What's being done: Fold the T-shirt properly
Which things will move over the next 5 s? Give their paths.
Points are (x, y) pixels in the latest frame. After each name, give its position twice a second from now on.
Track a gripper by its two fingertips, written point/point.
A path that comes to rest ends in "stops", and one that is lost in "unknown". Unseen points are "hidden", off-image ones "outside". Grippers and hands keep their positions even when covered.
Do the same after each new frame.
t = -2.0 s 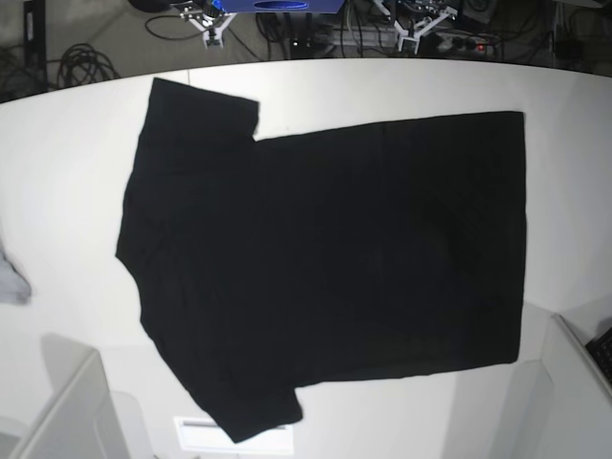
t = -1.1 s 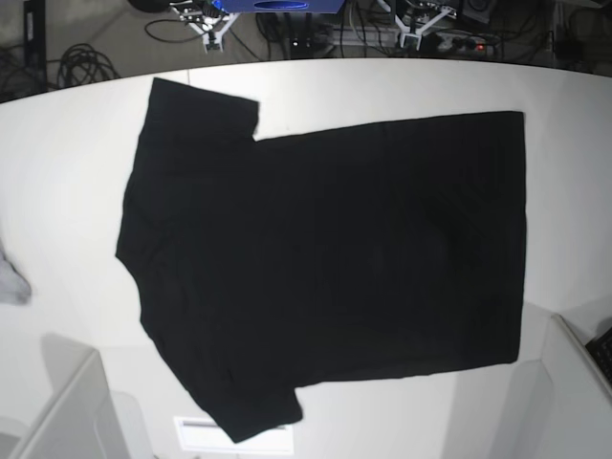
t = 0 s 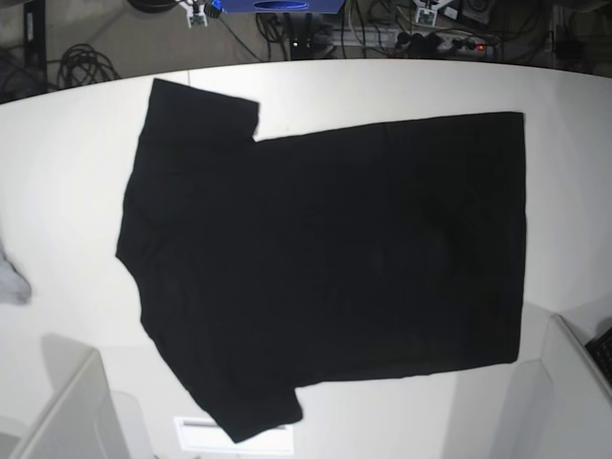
robot's left gripper: (422, 6)/(422, 6) (434, 1)/(434, 0) (463, 15)/(463, 15) (471, 20)/(471, 20) (476, 53)/(476, 53) (482, 99)/(482, 99) (531, 129)/(493, 130) (545, 119)/(516, 126) (546, 115)/(516, 122) (546, 119)/(517, 127) (537, 115)/(514, 128)
robot's right gripper: outside outside outside (156, 0)/(155, 0) (112, 49)/(111, 49) (114, 109)/(113, 109) (142, 149)/(127, 136) (138, 138)/(124, 122) (157, 135)/(142, 122) (169, 123)/(165, 120) (169, 120)/(168, 119)

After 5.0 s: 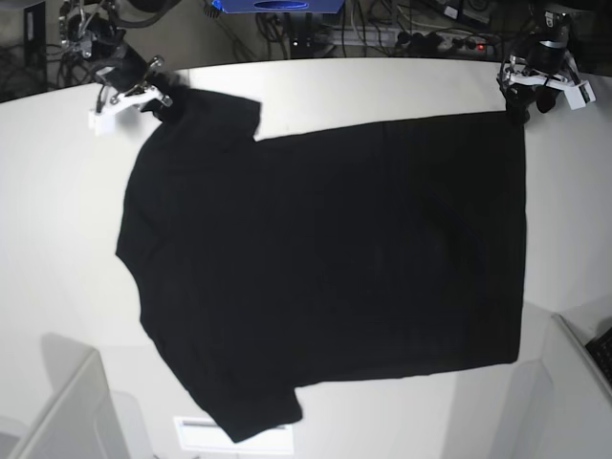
black T-shirt: (317, 253) (317, 253) (317, 253) (317, 253) (321, 240) (324, 228) (325, 227) (326, 230) (327, 234) (334, 253) (338, 256)
robot's left gripper: (537, 115)/(514, 128) (519, 121)/(497, 133) (518, 128)/(496, 142) (501, 134)/(501, 134) (517, 124)/(516, 125) (517, 107)/(516, 108) (513, 122)/(512, 122) (510, 134)/(509, 134) (524, 149)/(523, 149) (538, 149)/(537, 150) (543, 161)/(542, 161)
robot's right gripper: (169, 120)/(168, 119) (169, 120)/(168, 120) (169, 120)/(168, 120) (168, 121)/(168, 120) (160, 113)/(159, 113) (162, 93)/(161, 93) (167, 122)/(166, 121) (175, 158)/(174, 157) (173, 191)/(171, 191) (178, 228)/(176, 228) (201, 244)/(200, 243)

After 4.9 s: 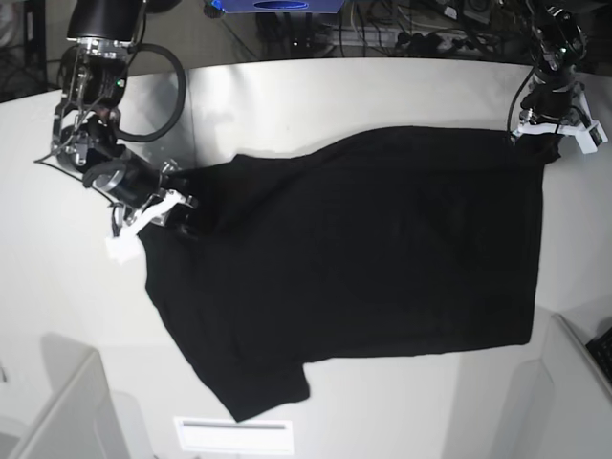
black T-shirt: (338, 255) (338, 261) (339, 267) stops
robot's left gripper: (541, 159)/(540, 160) (545, 182)/(544, 182) (549, 201)/(548, 201) (548, 202)/(547, 203) (545, 215)/(545, 215) (554, 220)/(553, 220) (554, 228)/(537, 245) (593, 196)/(574, 215) (578, 143)/(560, 160) (565, 164)/(548, 180) (567, 182)/(550, 199)
robot's right gripper: (201, 240)/(200, 239) (199, 255)/(198, 254) (206, 256)/(205, 256) (212, 263)/(210, 262) (233, 266)/(232, 265) (231, 264)/(230, 264) (234, 270)/(221, 263) (156, 246)/(143, 232) (175, 192)/(159, 172) stops

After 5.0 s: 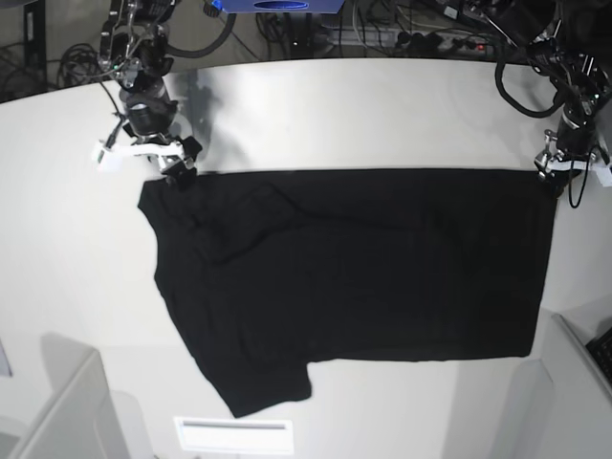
black T-shirt: (341, 269) (341, 269) (341, 269) (341, 269) (340, 270) (338, 249) (332, 221) (331, 198) (331, 185) stops
robot's left gripper: (567, 182)/(550, 199) (559, 185)/(544, 203) (559, 185)/(545, 203) (550, 192)/(545, 199) (541, 197)/(540, 198) (545, 171)/(543, 172) (544, 147)/(543, 148) (539, 116)/(537, 117) (539, 102)/(538, 102) (571, 79)/(548, 93) (610, 110)/(585, 126)
robot's right gripper: (176, 193)/(160, 172) (176, 191)/(167, 168) (170, 207)/(162, 184) (168, 209)/(161, 189) (160, 194)/(159, 193) (154, 169)/(154, 168) (145, 137)/(144, 136) (141, 111)/(140, 110) (141, 102)/(140, 101) (147, 107)/(139, 93) (101, 115)/(94, 98)

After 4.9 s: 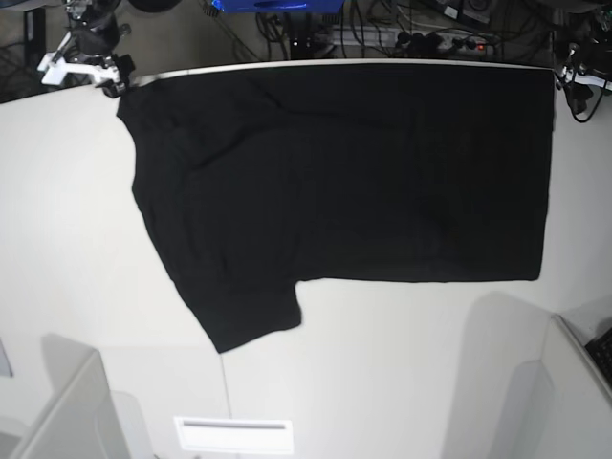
robot's left gripper: (603, 100)/(577, 115) (607, 175)/(606, 175) (597, 217)/(596, 217) (592, 205)/(592, 205) (604, 194)/(603, 194) (603, 193)/(603, 193) (603, 191)/(603, 191) (608, 199)/(600, 201) (601, 247)/(572, 256) (578, 271)/(550, 279) (550, 281)/(520, 287)
robot's right gripper: (108, 102)/(102, 85) (109, 207)/(98, 193) (124, 272)/(114, 257) (142, 317)/(132, 302) (176, 336)/(154, 321) (197, 329)/(175, 314) (214, 324)/(190, 313) (199, 314)/(199, 314) stops

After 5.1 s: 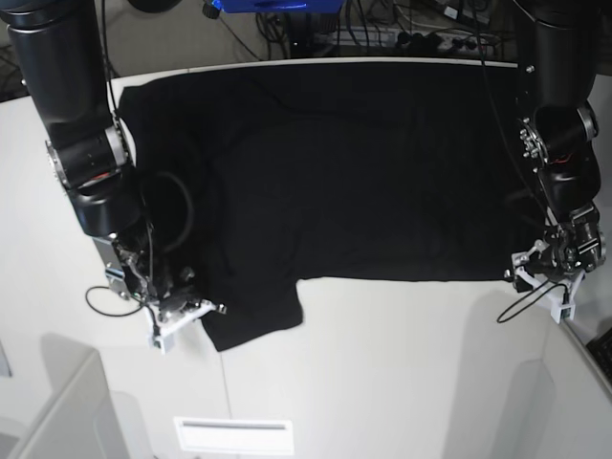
black T-shirt: (333, 181) (333, 181) (333, 181) (333, 181) (333, 180) (334, 179) (335, 176) (334, 167) (332, 155) (330, 144) (330, 143)
robot's left gripper: (546, 282)/(517, 288) (544, 281)/(515, 286) (541, 277)/(524, 280) (536, 276)/(534, 276) (539, 276)/(538, 276) (538, 277)/(536, 277) (536, 267)/(534, 267) (539, 235)/(537, 235) (535, 215)/(533, 214) (550, 193)/(549, 192) (556, 194)/(554, 194)
robot's right gripper: (200, 314)/(200, 314) (197, 314)/(196, 313) (197, 314)/(196, 313) (197, 314)/(196, 314) (200, 310)/(200, 310) (189, 313)/(188, 313) (184, 296)/(184, 296) (172, 274)/(172, 274) (162, 254)/(162, 254) (155, 236)/(154, 236) (167, 213)/(166, 213)

